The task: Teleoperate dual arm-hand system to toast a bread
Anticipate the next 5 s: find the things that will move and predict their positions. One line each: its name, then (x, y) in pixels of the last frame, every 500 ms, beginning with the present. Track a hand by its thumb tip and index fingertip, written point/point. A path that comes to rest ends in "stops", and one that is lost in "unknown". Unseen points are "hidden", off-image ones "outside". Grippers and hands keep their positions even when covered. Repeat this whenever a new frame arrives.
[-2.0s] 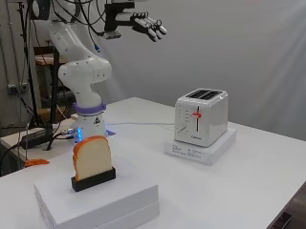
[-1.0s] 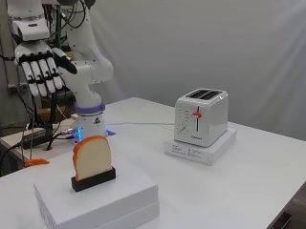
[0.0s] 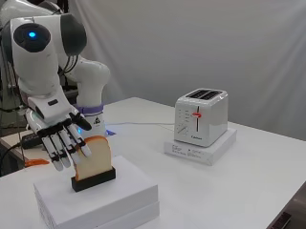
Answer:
slice of bread: (93, 160) (93, 146) (120, 127) (164, 105) (209, 83) (214, 85) (222, 86) (222, 86) (211, 84) (213, 87) (217, 89)
five-fingered robot hand: (89, 128)/(89, 155) (90, 128)/(93, 138) (117, 116)/(122, 119) (161, 97)/(169, 98) (206, 78)/(216, 78) (214, 83)/(224, 82) (221, 80)/(234, 82) (222, 82)/(234, 84) (207, 79)/(218, 80) (202, 78)/(213, 80) (214, 79)/(230, 82)

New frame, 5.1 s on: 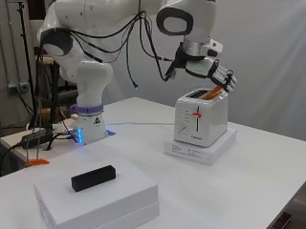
slice of bread: (217, 89) (217, 89) (217, 88) (217, 88) (217, 89) (207, 88) (202, 88) (204, 88) (208, 89) (212, 90) (214, 94)
white toaster: (201, 117) (201, 117) (201, 117) (201, 117) (201, 117) (201, 117) (201, 117) (202, 117) (205, 118) (208, 119) (209, 120)
red toaster lever: (197, 115) (197, 115) (197, 115) (197, 115) (197, 115) (197, 115) (197, 115) (197, 115) (200, 116) stops
white wrapped paper ream: (200, 145) (200, 145) (200, 145) (200, 145) (200, 145) (200, 145) (200, 145) (201, 145) (203, 145) (205, 146) (207, 147)
five-fingered robot hand: (218, 79)/(235, 82) (221, 89)/(237, 94) (211, 85)/(223, 88) (214, 84)/(229, 87) (224, 86)/(244, 90) (208, 89)/(224, 92) (201, 87)/(220, 89) (202, 87)/(226, 89) (199, 89)/(225, 92) (196, 92)/(224, 96) (205, 90)/(229, 95)

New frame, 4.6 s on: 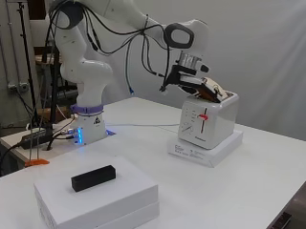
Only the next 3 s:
slice of bread: (213, 91) (214, 95) (216, 99) (216, 99) (216, 99) (216, 105) (216, 110)
red toaster lever: (203, 117) (202, 118) (200, 118) (200, 118) (200, 119) (199, 127) (199, 132)
five-fingered robot hand: (195, 92)/(224, 96) (208, 89)/(231, 95) (220, 86)/(238, 93) (212, 91)/(227, 101) (205, 111)/(219, 121) (200, 126)/(215, 141) (197, 77)/(214, 81)

